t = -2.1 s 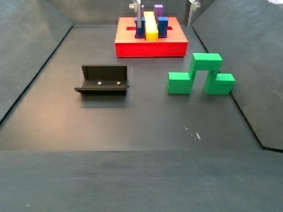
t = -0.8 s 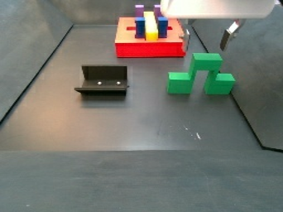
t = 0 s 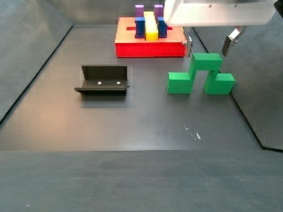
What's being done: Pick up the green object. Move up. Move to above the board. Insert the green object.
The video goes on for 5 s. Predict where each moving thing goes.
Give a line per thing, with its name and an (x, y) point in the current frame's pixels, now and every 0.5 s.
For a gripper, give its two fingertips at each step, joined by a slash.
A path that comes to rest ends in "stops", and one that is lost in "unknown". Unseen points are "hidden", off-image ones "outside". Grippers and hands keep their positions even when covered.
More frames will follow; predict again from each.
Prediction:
green arch-shaped block: (201, 74) (201, 74) (202, 74) (202, 74) (203, 73) (203, 72) (204, 70) (211, 50) (225, 15) hidden hidden
gripper: (187, 54)/(222, 54) (189, 64)/(223, 63) (189, 68)/(223, 66) (195, 68)/(216, 67) (197, 67)/(212, 67) (196, 66)/(212, 65) (198, 65)/(213, 64) (204, 45)/(221, 45) outside outside outside

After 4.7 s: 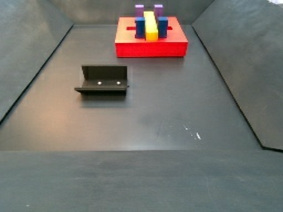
green arch-shaped block: hidden hidden hidden hidden hidden (147, 6) (148, 8) (149, 9) (150, 10) (150, 12) (149, 14)
gripper: outside outside outside outside outside outside outside outside (144, 0)/(155, 0) (142, 2)/(153, 2) (142, 4)/(153, 4)

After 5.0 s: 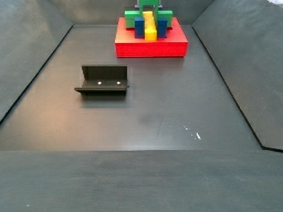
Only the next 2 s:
green arch-shaped block: (149, 14) (150, 16) (150, 16) (150, 19) (150, 22)
gripper: (142, 4)/(153, 4) (144, 7)/(155, 7) (144, 7)/(155, 7) (143, 9)/(154, 9) (144, 18)/(154, 18)

